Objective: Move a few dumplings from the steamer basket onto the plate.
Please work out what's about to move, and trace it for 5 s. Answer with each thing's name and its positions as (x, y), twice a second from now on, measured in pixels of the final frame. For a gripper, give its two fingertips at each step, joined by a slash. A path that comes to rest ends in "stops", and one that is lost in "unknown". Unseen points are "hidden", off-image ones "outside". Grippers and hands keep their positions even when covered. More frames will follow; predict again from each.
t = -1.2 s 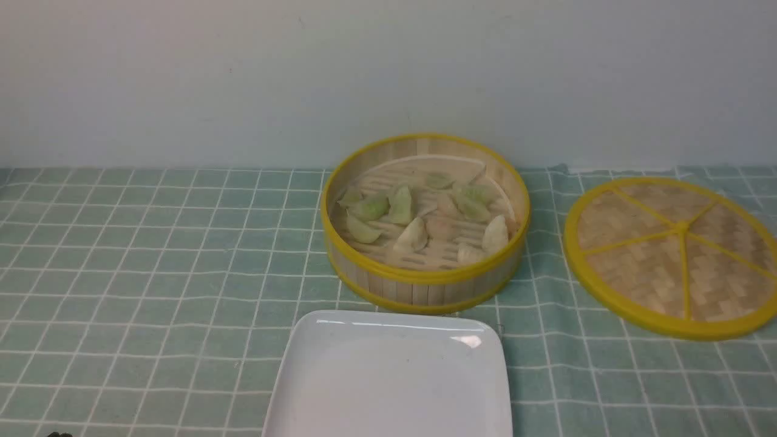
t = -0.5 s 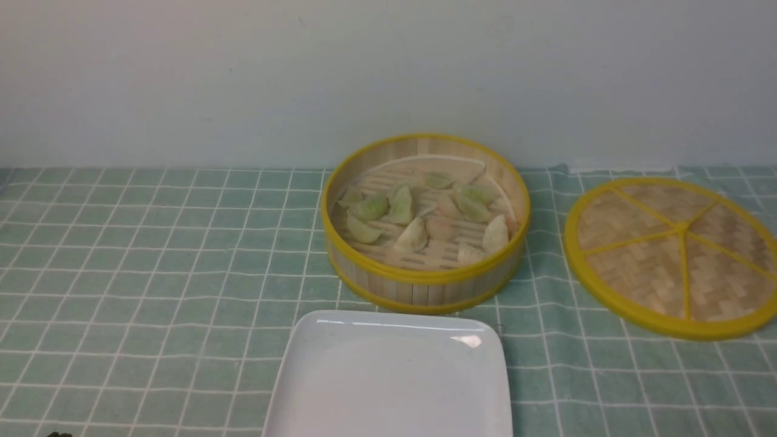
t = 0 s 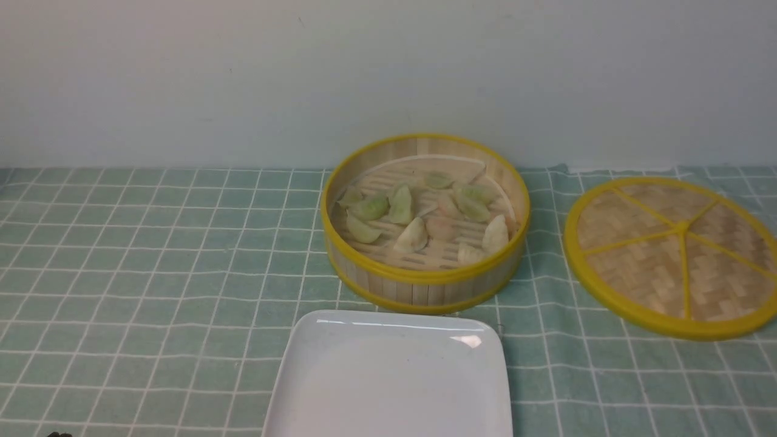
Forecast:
pale white dumpling: (471, 255) (471, 255) (471, 255) (471, 255) hidden (466, 203) (415, 357) (395, 405) stops
robot's right gripper: outside outside (613, 158)/(614, 158) (465, 209)/(483, 199) (459, 265)/(488, 247) (442, 193)/(454, 187) (402, 377)/(415, 367) (381, 351)/(410, 331) (751, 75)/(751, 75) outside outside

